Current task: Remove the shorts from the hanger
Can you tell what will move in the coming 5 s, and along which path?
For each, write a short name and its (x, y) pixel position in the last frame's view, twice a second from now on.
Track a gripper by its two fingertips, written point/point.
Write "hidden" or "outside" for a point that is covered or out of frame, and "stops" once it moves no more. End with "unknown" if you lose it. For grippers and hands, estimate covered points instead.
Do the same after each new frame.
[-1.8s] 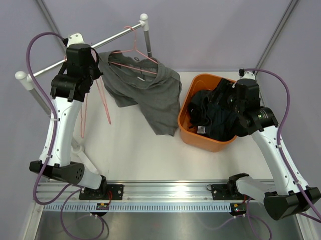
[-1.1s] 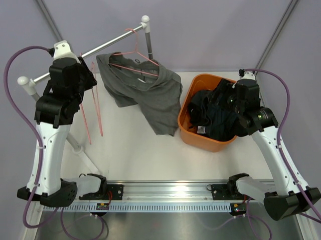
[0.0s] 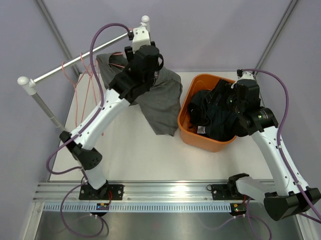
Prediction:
grey shorts: (144, 90) (144, 90) (145, 90) (145, 89) (145, 89) (145, 90) (148, 95) (143, 98) (135, 110) (138, 125) (143, 132)
pink wire hanger: (135, 61) (136, 60) (137, 60) (136, 59) (136, 59) (136, 60) (135, 61) (131, 62) (129, 74) (141, 96) (151, 106)
robot's left gripper: (136, 58)/(148, 56) (124, 50)/(135, 45) (128, 53)/(139, 48) (128, 53)/(139, 48) (127, 51)/(138, 46) (130, 50)/(136, 48) (133, 50)/(134, 50) (129, 47)/(130, 47) (128, 58)/(129, 58) (149, 85)/(150, 85) (156, 97)/(157, 97)
robot's right gripper: (207, 96)/(221, 101) (206, 94)/(221, 99) (206, 94)/(221, 98) (206, 94)/(221, 98) (204, 94)/(220, 99) (204, 94)/(219, 98) (204, 94)/(219, 98) (203, 94)/(219, 98) (203, 94)/(218, 98) (188, 95)/(203, 96) (169, 98)/(185, 97)

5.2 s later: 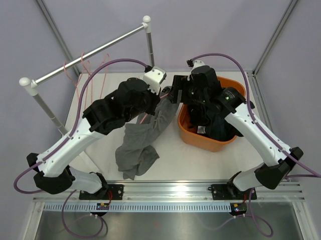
grey shorts: (145, 134) (146, 134) (147, 133) (148, 134) (157, 128) (184, 105) (216, 84) (229, 85) (221, 98) (212, 105) (204, 107)
pink wire hanger: (153, 108) (155, 108) (156, 108) (154, 102) (153, 80) (149, 68) (140, 85) (140, 91) (137, 88) stops
orange plastic basket: (211, 113) (211, 113) (211, 113) (211, 113) (211, 113) (211, 113) (211, 113) (211, 113) (211, 113) (209, 113) (203, 112)
robot's left gripper: (159, 99)/(160, 99) (160, 100)/(161, 100) (156, 104)/(156, 105) (147, 109)/(147, 109) (154, 76)/(155, 77) (140, 62)/(141, 62) (138, 86)/(139, 86) (136, 88)/(137, 88) (131, 85)/(132, 85) (131, 82)/(132, 82) (131, 81)/(132, 81)
robot's right gripper: (168, 96)/(184, 96) (174, 95)/(178, 96) (179, 91)/(179, 91) (181, 90)/(181, 90) (181, 88)/(181, 88) (202, 58)/(202, 58) (275, 5)/(275, 5) (221, 43)/(221, 43) (208, 85)/(208, 85) (196, 115)/(196, 115) (190, 112)/(195, 115)

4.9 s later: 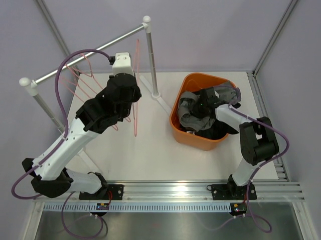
pink wire hanger: (135, 88) (136, 85) (140, 82) (135, 76) (124, 76) (114, 69) (110, 68) (110, 69) (108, 79) (108, 86) (105, 87)
robot's left gripper: (132, 81)/(132, 81) (133, 76)/(134, 76) (134, 74)/(135, 74) (127, 67)/(128, 66) (117, 70)/(118, 70) (107, 61)/(108, 60) (104, 61)/(104, 61) (104, 62)/(104, 61) (104, 73)/(108, 69) (104, 75)/(112, 69) (110, 83)/(124, 79)
robot's right gripper: (190, 113)/(192, 114) (192, 103)/(206, 113) (200, 101)/(215, 110) (205, 100)/(221, 109) (206, 102)/(222, 111) (208, 100)/(225, 109) (208, 100)/(224, 109) (208, 100)/(224, 109) (207, 101)/(224, 109) (208, 102)/(224, 110) (210, 103)/(227, 111)

